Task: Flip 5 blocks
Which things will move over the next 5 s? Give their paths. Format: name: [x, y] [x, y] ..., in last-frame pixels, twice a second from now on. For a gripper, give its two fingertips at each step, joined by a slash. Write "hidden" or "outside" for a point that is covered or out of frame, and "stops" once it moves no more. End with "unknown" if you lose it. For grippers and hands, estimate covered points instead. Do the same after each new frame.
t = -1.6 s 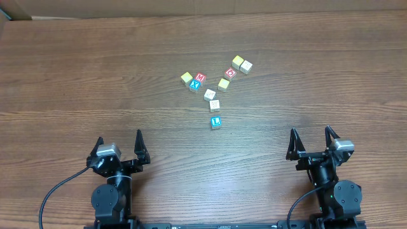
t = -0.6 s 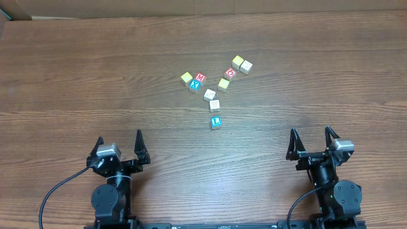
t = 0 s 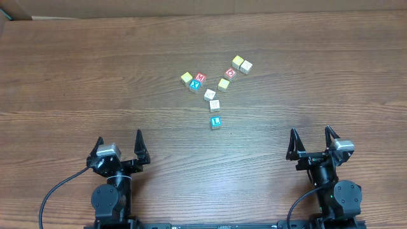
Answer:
robot's left gripper: [104, 138]/[137, 132] [104, 138]/[137, 132] [104, 138]/[137, 132] [104, 138]/[137, 132] [113, 136]/[145, 134] [115, 126]/[148, 125] [151, 112]/[182, 113] [168, 121]/[193, 118] [196, 134]/[216, 133] [205, 124]/[221, 121] [207, 125]/[220, 122]
robot's right gripper: [293, 130]/[325, 128] [293, 130]/[325, 128] [293, 130]/[325, 128] [293, 130]/[325, 128] [292, 131]/[324, 128] [289, 125]/[320, 123] [269, 120]/[297, 127] [261, 126]/[288, 137] [260, 123]/[287, 133] stops

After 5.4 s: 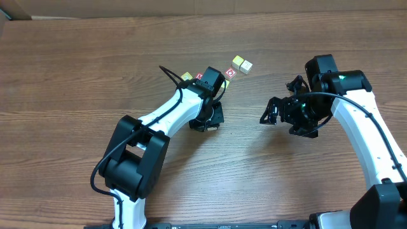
blue L block: [212, 125] [202, 125] hidden hidden hidden hidden [205, 169] stops
robot's left gripper: [210, 125]/[215, 124] [199, 125]/[203, 125] [195, 157]/[200, 157] [202, 168]/[206, 167] [201, 172]/[210, 170] [200, 163]/[213, 161] [193, 126]/[215, 122] [205, 114]/[224, 112] [212, 109]/[221, 108] [214, 109]/[218, 109] [202, 108]/[206, 108]

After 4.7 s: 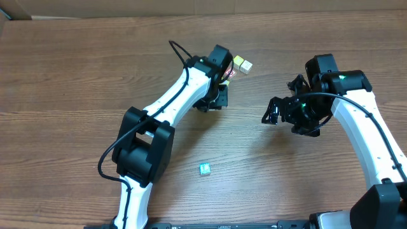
robot's left gripper: [213, 107]/[217, 107] [199, 111]/[203, 111] [185, 167]/[189, 166] [190, 183]/[193, 182] [191, 177]/[194, 176] [191, 177]/[195, 175] [188, 177]/[198, 174] [190, 168]/[197, 166] [181, 179]/[181, 178] [185, 175]/[186, 175] [186, 177]/[186, 177]

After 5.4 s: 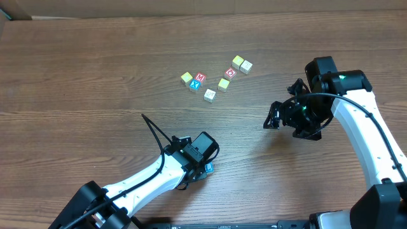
robot's left gripper: [189, 174]/[189, 174] [177, 172]/[185, 171] [182, 120]/[197, 118] [203, 96]/[216, 99] [208, 95]/[217, 98] [210, 97]/[213, 98] [192, 99]/[195, 99] [181, 143]/[184, 143] [182, 174]/[185, 174] stops

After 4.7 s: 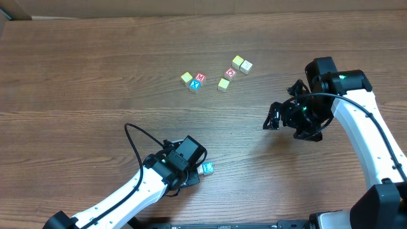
robot's left gripper: [184, 178]/[187, 177] [183, 175]/[186, 174] [184, 174]/[187, 173] [181, 175]/[190, 172] [181, 173]/[190, 171] [172, 183]/[172, 183] [173, 181]/[173, 181] [176, 174]/[176, 174] [178, 172]/[178, 172] [176, 176]/[176, 176] [177, 176]/[177, 176]
robot's right gripper: [265, 129]/[294, 136] [265, 129]/[294, 137] [265, 130]/[294, 137] [265, 130]/[294, 138] [265, 130]/[294, 138] [273, 132]/[287, 136] [272, 136]/[276, 136] [259, 143]/[262, 143] [254, 155]/[254, 155] [242, 158]/[242, 158] [239, 160]/[239, 160]

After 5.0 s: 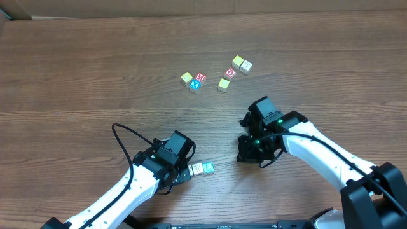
robot's right gripper: [239, 160]/[239, 160] [234, 164]/[234, 164] [230, 171]/[230, 171] [218, 184]/[218, 184] [214, 183]/[214, 183] [212, 180]/[212, 180] [211, 176]/[211, 176] [210, 177]/[211, 177] [213, 173]/[213, 173] [222, 168]/[222, 168] [220, 164]/[220, 164]

